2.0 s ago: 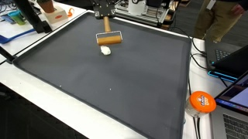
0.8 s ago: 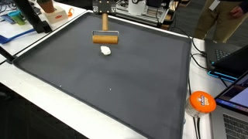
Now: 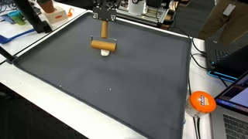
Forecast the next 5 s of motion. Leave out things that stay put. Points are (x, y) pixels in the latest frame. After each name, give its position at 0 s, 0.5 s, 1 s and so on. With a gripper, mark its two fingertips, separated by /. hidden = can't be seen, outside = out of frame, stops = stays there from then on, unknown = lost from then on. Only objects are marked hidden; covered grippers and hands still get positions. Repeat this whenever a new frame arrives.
wooden hand roller: (104, 39) (100, 35) (97, 18) (99, 13) (100, 7) (99, 12) (100, 22) (103, 29) (106, 36) (107, 39) (107, 40)
gripper: (101, 17)/(110, 18) (97, 12)/(107, 14) outside outside outside outside outside (101, 10)/(109, 13) (102, 16)/(110, 19) (97, 20)/(104, 24) (98, 21)/(105, 24)

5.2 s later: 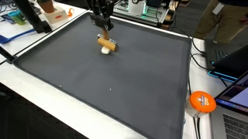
wooden hand roller: (107, 40) (107, 35) (107, 30) (103, 33) (106, 31) (103, 34) (101, 42) (103, 48) (104, 46) (104, 40) (103, 43)
gripper: (99, 21)/(107, 24) (102, 24)/(109, 27) (101, 9)/(109, 12) (96, 12)/(105, 16) (99, 10)/(110, 11) (95, 14)/(105, 15) (95, 26)/(105, 25) (98, 34)/(108, 32) (96, 26)/(107, 25) (97, 21)/(108, 21) (97, 27)/(107, 27)

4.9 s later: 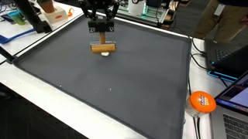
wooden hand roller: (103, 44) (103, 43) (102, 41) (103, 40) (103, 38) (103, 35) (101, 41) (101, 43) (101, 46) (102, 51) (103, 40)
gripper: (96, 27)/(107, 26) (96, 27)/(106, 26) (95, 25)/(105, 25) (96, 26)/(105, 26) (96, 23)/(105, 23) outside/(104, 1) (94, 23)/(104, 24) (94, 26)/(104, 27) (93, 28)/(104, 28) (94, 35)/(105, 35) (94, 15)/(105, 16)

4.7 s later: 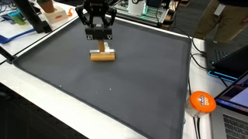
wooden hand roller: (102, 52) (104, 34) (105, 29) (107, 13) (105, 2) (98, 5) (95, 5) (93, 5) (91, 5) (95, 5) (93, 8)
gripper: (94, 34)/(105, 34) (96, 11)/(107, 11) (99, 13)/(109, 14) outside outside outside outside outside outside outside outside

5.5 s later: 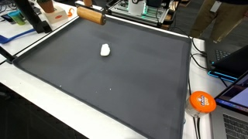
wooden hand roller: (91, 11) (89, 9) (89, 7) (90, 10) (91, 18) (90, 27) (92, 29) (98, 37) (105, 43) (106, 46) (107, 48)
gripper: outside outside outside outside outside outside/(91, 2) (77, 1)/(91, 5) (85, 14)/(98, 17) (94, 21)/(107, 24) (95, 29)/(108, 32) (98, 31)/(111, 34)

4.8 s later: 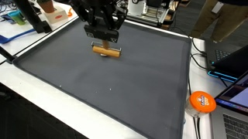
wooden hand roller: (106, 48) (108, 49) (110, 52) (112, 54) (112, 54) (109, 49) (105, 43) (98, 38) (89, 36) (87, 37) (85, 38)
gripper: (97, 30)/(110, 34) (100, 32)/(113, 35) (104, 37)/(117, 39) (107, 42)/(119, 43) (110, 42)/(122, 43) (100, 30)/(113, 33) (91, 21)/(103, 25) (80, 8)/(88, 14) (69, 8)/(76, 13) (70, 10)/(77, 14) (67, 12)/(73, 17)

